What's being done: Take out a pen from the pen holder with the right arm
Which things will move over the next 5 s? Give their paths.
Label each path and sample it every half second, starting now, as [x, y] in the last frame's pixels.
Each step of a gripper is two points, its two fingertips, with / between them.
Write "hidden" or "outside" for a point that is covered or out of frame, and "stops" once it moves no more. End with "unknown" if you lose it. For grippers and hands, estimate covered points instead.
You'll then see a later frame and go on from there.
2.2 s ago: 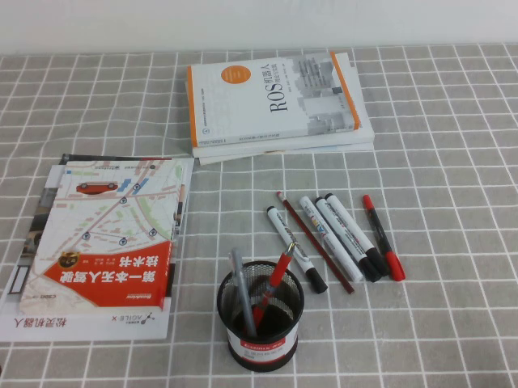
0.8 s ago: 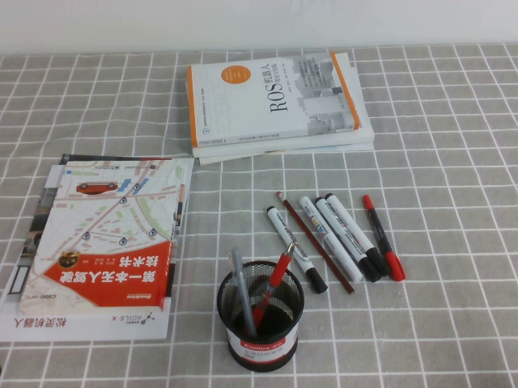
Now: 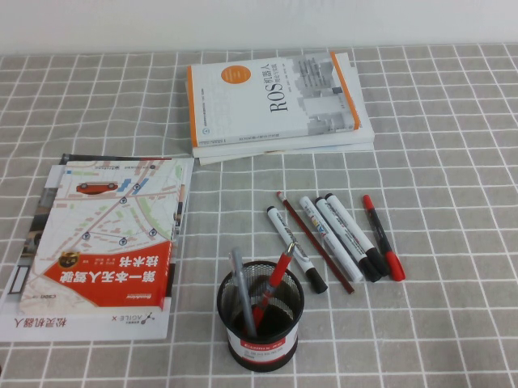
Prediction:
black robot gripper: outside outside outside [443, 238]/[478, 276] [322, 256]/[331, 297] [298, 232]/[307, 264] [281, 230]/[294, 259] [279, 228]/[292, 256] [288, 234]/[303, 266] [285, 248]/[301, 282] [270, 249]/[284, 284]

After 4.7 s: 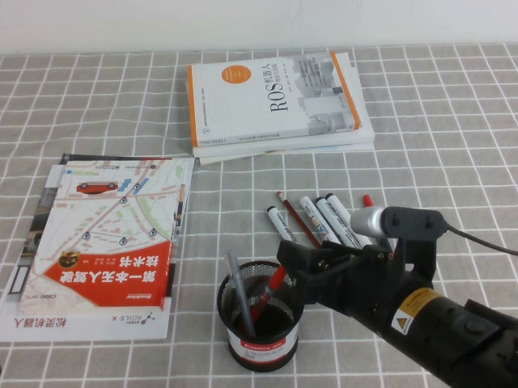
red gel pen: [270, 289] [270, 289] [270, 289] [269, 289] [268, 286] [261, 262] [291, 179] [379, 178] [375, 209] [398, 209] [402, 226]
grey translucent pen: [242, 300] [242, 300] [242, 298] [247, 299] [273, 309] [254, 304] [274, 293] [263, 293] stops
black robot gripper: [279, 252]/[295, 286] [267, 248]/[279, 283] [272, 247]/[275, 281] [272, 244]/[272, 280] [266, 230]/[271, 278] [251, 201]/[259, 261] [269, 105]/[279, 150] [347, 113]/[375, 126] [339, 146]/[357, 160] [373, 164]/[388, 163] [376, 187]/[390, 182]

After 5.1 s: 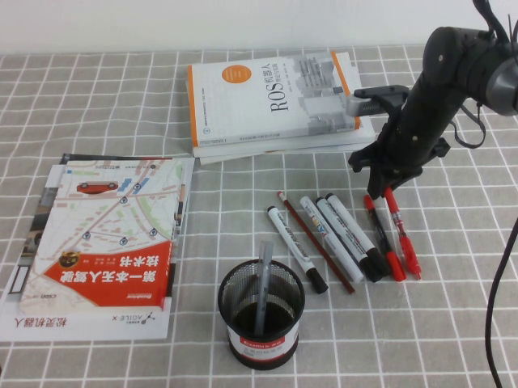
black robot gripper: [375, 192]/[388, 187] [367, 196]/[390, 192] [364, 164]/[382, 161] [397, 48]/[408, 75] outside outside outside outside outside outside outside

